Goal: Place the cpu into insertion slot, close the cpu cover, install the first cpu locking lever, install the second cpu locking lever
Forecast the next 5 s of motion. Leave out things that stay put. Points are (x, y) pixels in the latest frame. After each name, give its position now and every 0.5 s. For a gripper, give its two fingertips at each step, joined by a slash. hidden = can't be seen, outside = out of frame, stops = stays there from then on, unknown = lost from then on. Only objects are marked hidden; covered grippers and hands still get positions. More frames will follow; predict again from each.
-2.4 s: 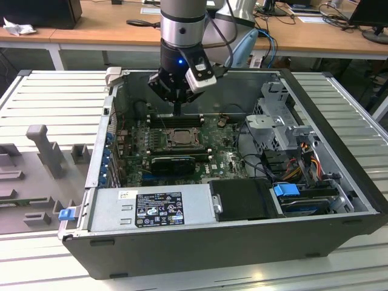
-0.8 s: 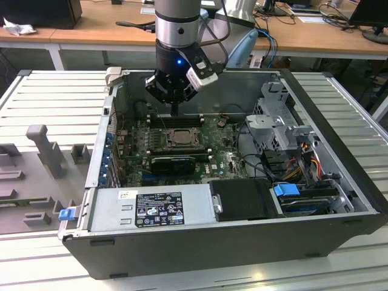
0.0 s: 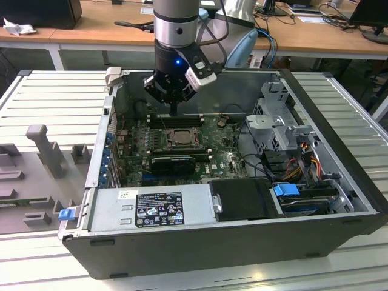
gripper: (173, 115)/(173, 115) (173, 115)/(173, 115) (171, 115)/(170, 115) (167, 115)/(167, 116) (164, 116)/(164, 116) (163, 116)/(162, 116) (160, 116)/(160, 116) (156, 117)/(156, 117) (154, 119)/(154, 119) (153, 118)/(153, 118) (153, 115)/(153, 115)

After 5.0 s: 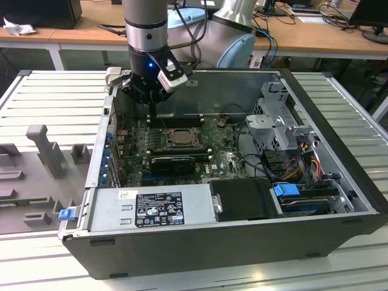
metal cpu locking lever: (161, 119) (167, 121) (173, 122) (179, 124) (179, 124) (179, 124) (179, 124) (179, 124) (180, 125) stops
gripper: (153, 115)/(153, 115) (157, 115)/(157, 115) (169, 115)/(169, 115) (173, 113)/(172, 113) (175, 116)/(175, 116) (177, 117)/(177, 117) (181, 120)/(181, 120) (182, 121)/(182, 121) (186, 122)/(185, 122) (187, 123)/(186, 124) (187, 125)/(187, 125)

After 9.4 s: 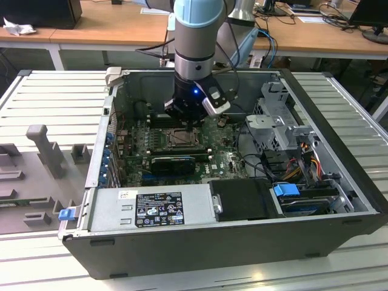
gripper: (189, 130)/(189, 130) (189, 130)/(189, 130) (190, 124)/(190, 124) (191, 133)/(191, 133) (191, 136)/(190, 136) (186, 140)/(186, 140) (178, 142)/(178, 142) (175, 146)/(175, 146) (169, 146)/(169, 146) stops

